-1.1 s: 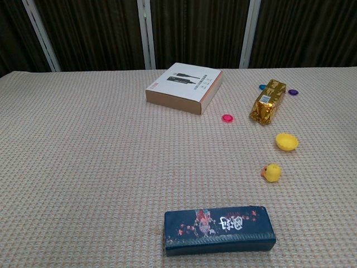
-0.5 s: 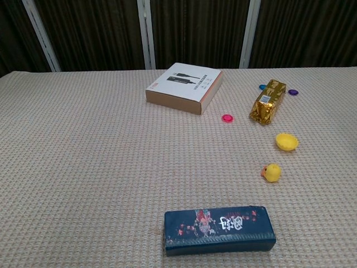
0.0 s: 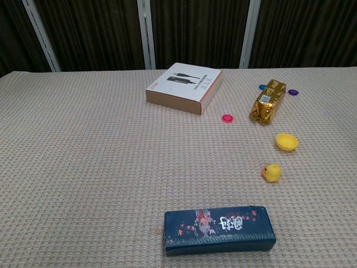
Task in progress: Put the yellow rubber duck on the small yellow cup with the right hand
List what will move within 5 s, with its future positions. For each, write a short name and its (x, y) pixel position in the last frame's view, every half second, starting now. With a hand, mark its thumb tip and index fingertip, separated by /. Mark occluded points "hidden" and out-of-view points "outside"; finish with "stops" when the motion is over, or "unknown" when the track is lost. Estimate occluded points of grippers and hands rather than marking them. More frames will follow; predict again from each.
yellow rubber duck: (272, 173) (272, 173) (272, 173) (272, 173) (272, 173) (273, 173) (275, 172) (275, 157) (267, 128) (266, 123) (273, 128)
right robot hand: outside outside (330, 164)/(311, 118) (286, 185)/(272, 146) (269, 189)/(258, 157) (269, 187)/(263, 166) (272, 183)/(267, 166) (271, 168)/(266, 151) (263, 139)/(258, 123) (263, 133)/(259, 118) (270, 137)/(265, 123)

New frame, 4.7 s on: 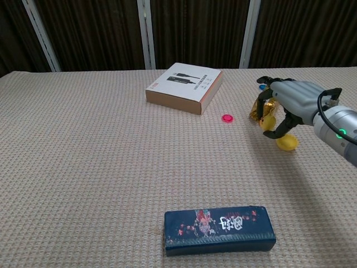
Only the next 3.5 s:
yellow rubber duck: (268, 123) (277, 131) (279, 138) (282, 138) (287, 138) (289, 135) stops
right robot hand: (264, 133)/(260, 118) (273, 140)/(269, 126) (274, 147)/(270, 133) (278, 146)/(274, 132) (284, 147)/(280, 133) (285, 144)/(281, 130) (284, 146)/(276, 128) (304, 139)/(288, 88)

